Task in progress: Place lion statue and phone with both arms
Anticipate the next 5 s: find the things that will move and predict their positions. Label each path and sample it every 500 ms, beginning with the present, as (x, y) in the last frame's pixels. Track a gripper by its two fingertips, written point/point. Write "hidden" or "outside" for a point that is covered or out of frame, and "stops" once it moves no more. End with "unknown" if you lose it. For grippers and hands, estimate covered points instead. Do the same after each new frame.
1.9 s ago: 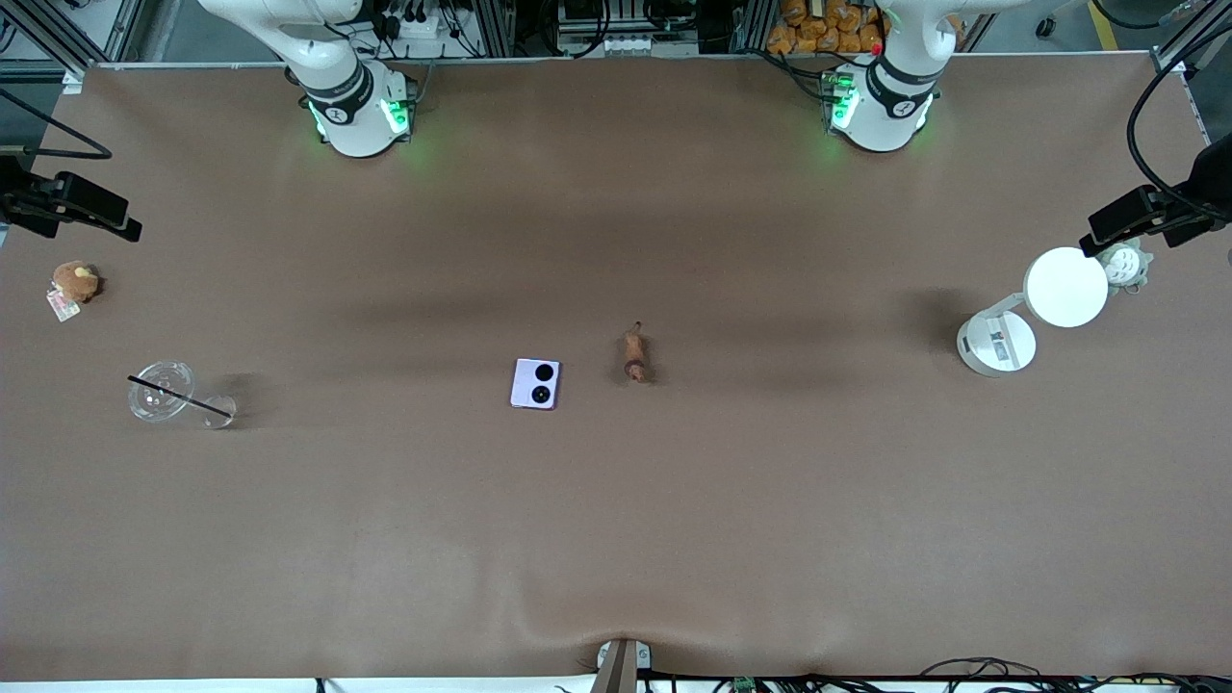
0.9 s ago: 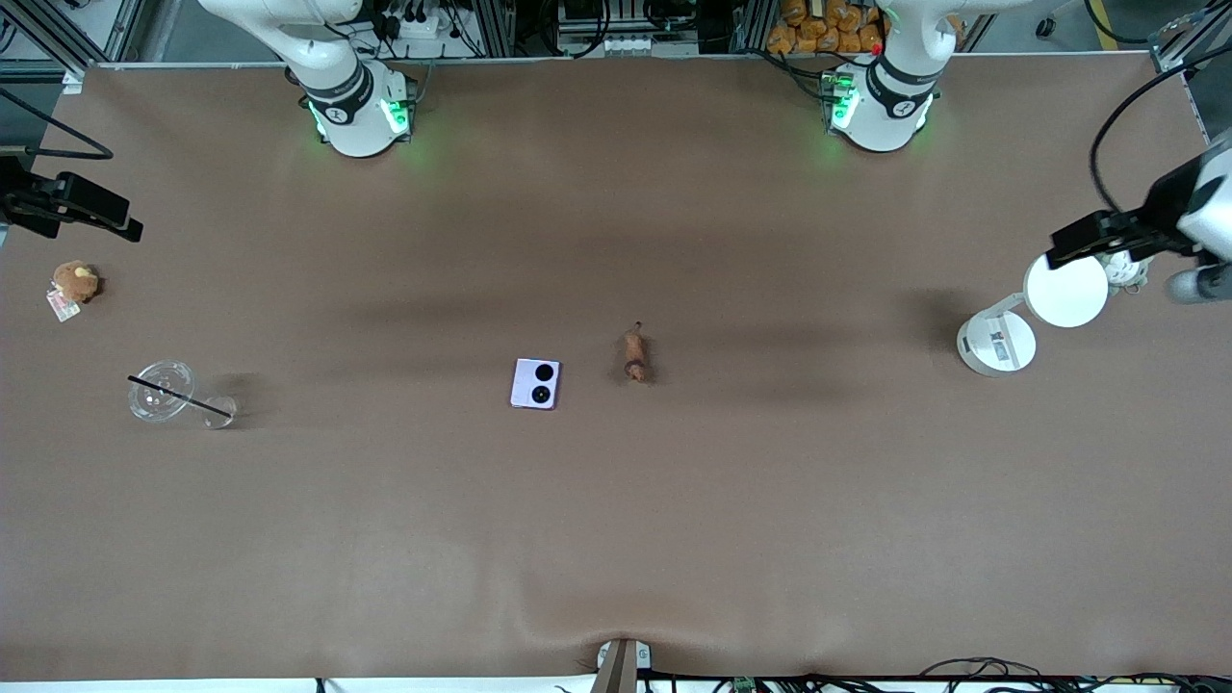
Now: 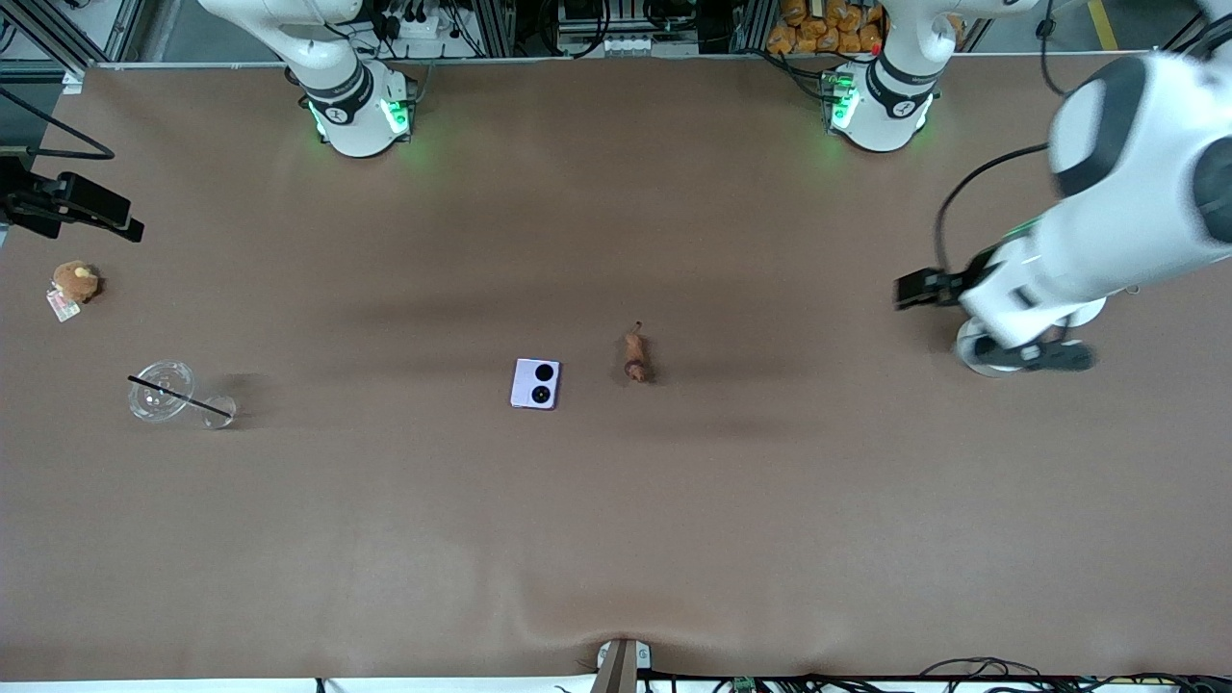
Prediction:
brown lion statue: (635, 354) (635, 354) (635, 354) (635, 354) (635, 354) hidden hidden hidden hidden (916, 358) (920, 338)
robot's left gripper: (901, 305)/(969, 310) (794, 334)/(857, 339) (805, 347)/(867, 345) (746, 363)/(805, 362) (636, 381)/(689, 378) (615, 372)/(662, 371) (628, 374)/(647, 375) (704, 399)/(725, 397) (814, 411)/(835, 410) (909, 385)/(930, 384) (909, 360)/(928, 360)
robot's right gripper: (63, 231)/(139, 234) (63, 231)/(139, 234) (83, 235)/(159, 237) (119, 239)/(194, 244) (130, 241)/(204, 246) (172, 247)/(245, 257) (248, 257)/(318, 274) (392, 297)/(457, 304) (506, 353)/(562, 353) (513, 371)/(566, 371) (512, 381)/(561, 387)

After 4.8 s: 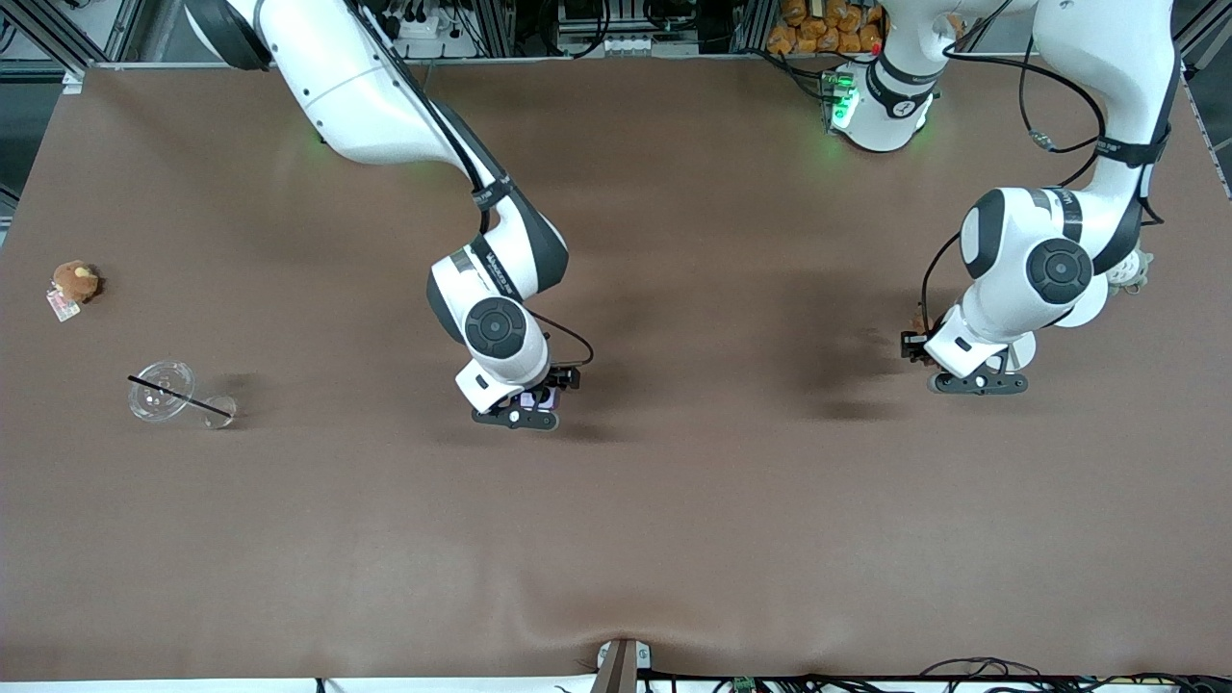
lavender flip phone: (535, 383) (535, 383) (535, 383) (518, 394) (500, 405) (427, 420) (311, 433) (270, 435) stops
robot's left gripper: (914, 360)/(934, 360) (905, 362)/(923, 362) (898, 365)/(921, 366) (896, 369)/(948, 372) (941, 367)/(1003, 370) (1023, 365)/(1100, 366) (1065, 296)/(1140, 295) (1065, 269)/(1139, 269) (1064, 270)/(1138, 270) (1076, 272)/(1154, 272) (1070, 271)/(1150, 272)
robot's right gripper: (511, 378)/(562, 383) (508, 383)/(558, 389) (509, 386)/(558, 392) (510, 388)/(558, 395) (508, 395)/(550, 402) (396, 425)/(442, 435) (262, 443)/(308, 448) (253, 443)/(298, 445) stops

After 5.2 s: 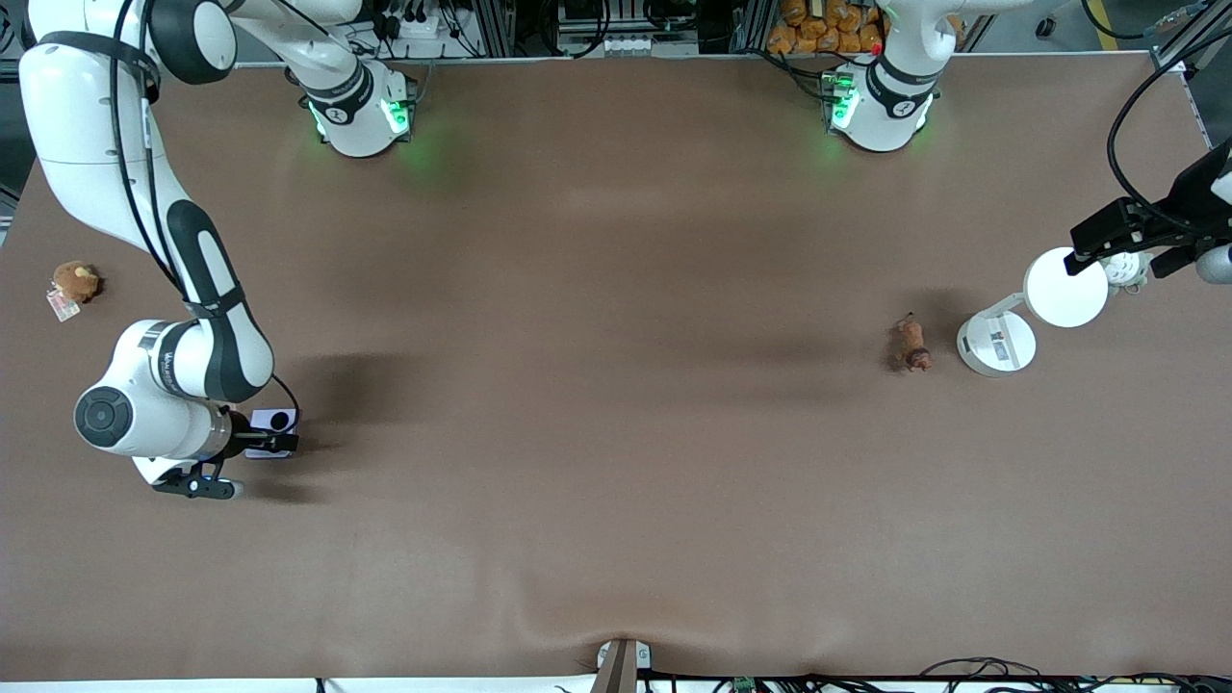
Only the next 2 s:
robot's right gripper: (243, 438)/(291, 443) (232, 448)/(282, 453) (149, 420)/(211, 423) (80, 289)/(154, 290) (50, 217)/(129, 218)

